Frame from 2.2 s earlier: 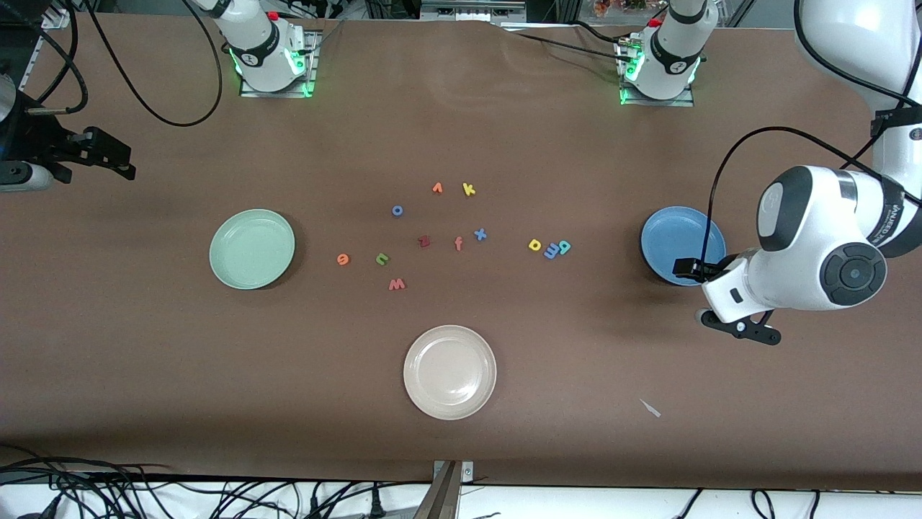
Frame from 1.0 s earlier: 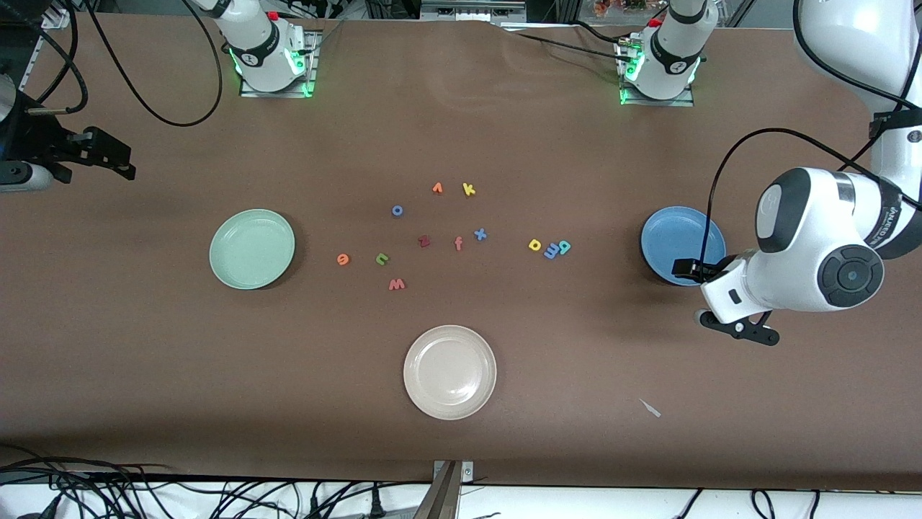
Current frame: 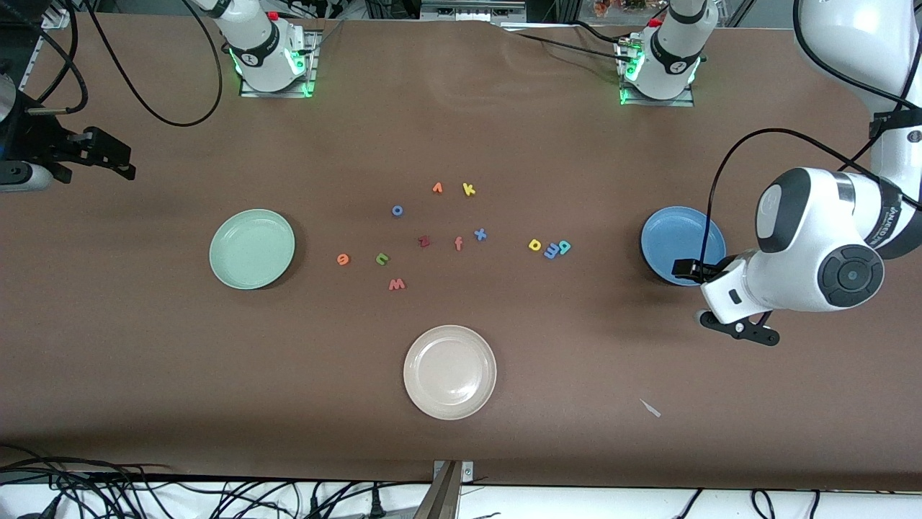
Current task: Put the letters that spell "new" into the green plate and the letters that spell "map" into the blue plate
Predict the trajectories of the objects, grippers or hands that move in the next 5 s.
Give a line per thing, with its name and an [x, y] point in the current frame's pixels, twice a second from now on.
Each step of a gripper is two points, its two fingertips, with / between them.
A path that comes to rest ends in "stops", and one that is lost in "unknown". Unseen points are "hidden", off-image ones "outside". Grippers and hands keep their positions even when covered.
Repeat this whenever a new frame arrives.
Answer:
robot's left gripper: [681, 272]/[727, 285] [681, 272]/[727, 285] [678, 272]/[724, 285] [671, 273]/[716, 286] [657, 276]/[703, 286] [612, 279]/[656, 281] [584, 272]/[627, 271] [577, 272]/[619, 271] [562, 276]/[603, 271] [556, 265]/[593, 261] [548, 259]/[583, 255]
robot's right gripper: [72, 177]/[130, 175] [72, 177]/[130, 175] [72, 177]/[131, 174] [87, 171]/[141, 179] [164, 202]/[209, 221] [249, 235]/[283, 263] [312, 260]/[334, 293] [362, 264]/[371, 299] [381, 262]/[389, 293] [392, 268]/[398, 294] [396, 279]/[398, 289]

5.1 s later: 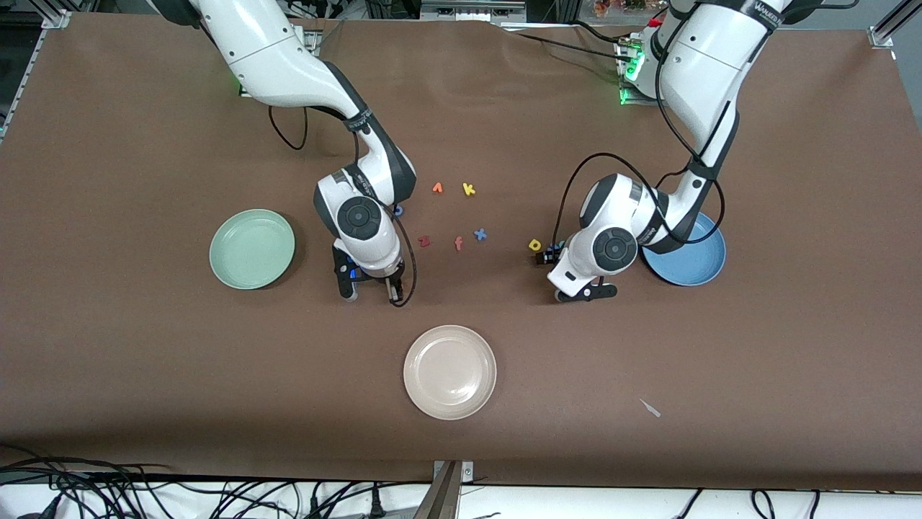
pink letter w: [396, 284] hidden hidden hidden hidden hidden [269, 238] stops
yellow letter a: [534, 245] [534, 245] hidden hidden hidden hidden hidden hidden hidden [632, 261] hidden
robot's left gripper: [548, 258]/[583, 254] [544, 266]/[574, 249] [532, 263]/[556, 241] [525, 257]/[543, 239] [527, 255]/[539, 243] [527, 255]/[539, 243] [529, 252]/[537, 245] [529, 252]/[537, 245] [559, 248]/[567, 241] [632, 258]/[643, 254] [667, 262]/[678, 260]
robot's right gripper: [396, 281]/[398, 291] [346, 273]/[351, 282] [276, 246]/[284, 253] [260, 230]/[270, 239] [267, 232]/[295, 254] [349, 246]/[368, 275] [371, 247]/[385, 276] [378, 252]/[387, 268] [372, 256]/[378, 266] [270, 245]/[280, 253] [248, 237]/[258, 244]

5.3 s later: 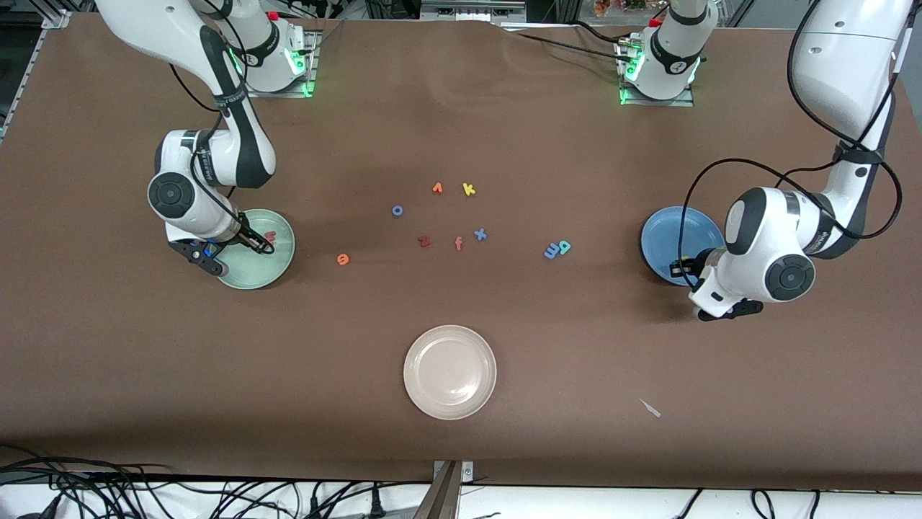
orange letter e: [343, 259] hidden hidden hidden hidden hidden hidden hidden hidden [230, 248] [230, 248]
robot's left gripper: [682, 263]/[693, 261] [686, 262]/[698, 260] [666, 263]/[698, 257] [581, 253]/[621, 248] [540, 259]/[578, 264] [532, 258]/[567, 267] stops
robot's right gripper: [242, 234]/[260, 247] [275, 229]/[303, 253] [323, 243]/[345, 271] [332, 249]/[351, 275] [340, 260]/[346, 268] [303, 246]/[312, 254] [230, 241]/[239, 247] [216, 240]/[236, 250] [203, 239]/[240, 253] [149, 224]/[199, 229] [80, 200]/[134, 203]

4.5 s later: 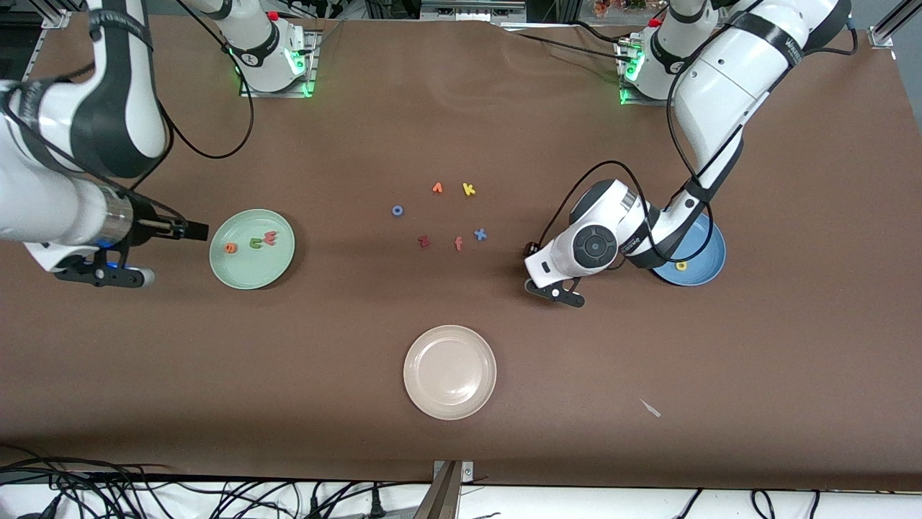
robot's left gripper: [537, 255]/[569, 266] [538, 255]/[567, 265] [540, 253]/[568, 262] [542, 250]/[566, 258] [544, 250]/[561, 255] [545, 250]/[558, 253] [558, 248]/[569, 250] [608, 241]/[620, 244] [689, 245]/[700, 249] [678, 239]/[704, 248] [597, 238]/[632, 248]
robot's right gripper: [154, 226]/[203, 232] [90, 203]/[143, 207] [55, 169]/[112, 174] [54, 156]/[111, 158] [59, 161]/[115, 163] [66, 164]/[120, 165] [67, 165]/[121, 166] [64, 165]/[119, 167] [64, 166]/[118, 168] [73, 168]/[128, 168] [72, 168]/[127, 168]

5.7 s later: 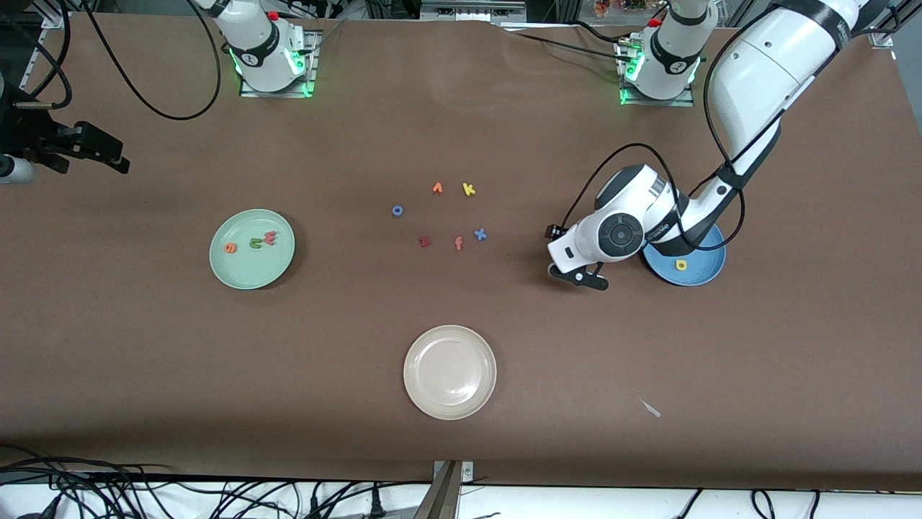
robot's left gripper: [558, 235]/[590, 245] [555, 237]/[585, 245] [562, 238]/[581, 243] [567, 238]/[579, 241] [624, 233]/[637, 237] [695, 238]/[708, 242] [693, 242]/[719, 250] [708, 261]/[755, 275] [694, 274]/[744, 285] stops

